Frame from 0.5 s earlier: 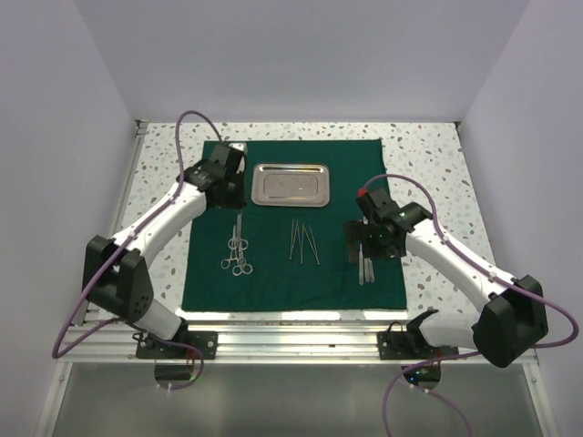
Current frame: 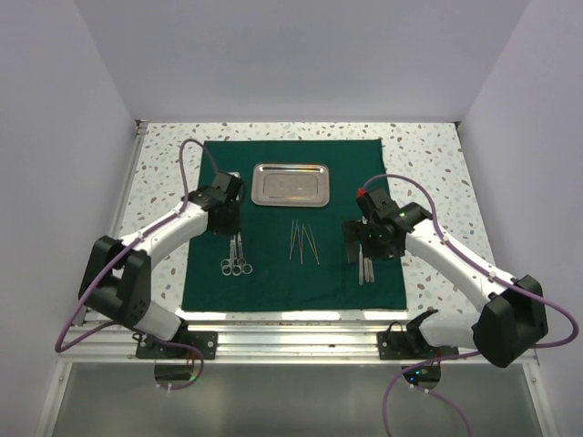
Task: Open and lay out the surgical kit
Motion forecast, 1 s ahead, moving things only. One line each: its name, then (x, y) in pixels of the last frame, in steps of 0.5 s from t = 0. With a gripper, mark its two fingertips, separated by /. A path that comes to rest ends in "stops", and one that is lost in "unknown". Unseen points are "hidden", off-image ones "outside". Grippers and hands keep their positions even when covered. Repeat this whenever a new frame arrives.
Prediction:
robot's left gripper: (232, 231)/(234, 231) (225, 204)/(244, 203) (180, 176)/(212, 170)
robot's right gripper: (351, 262)/(382, 258) (350, 247)/(381, 243) (371, 211)/(405, 209)

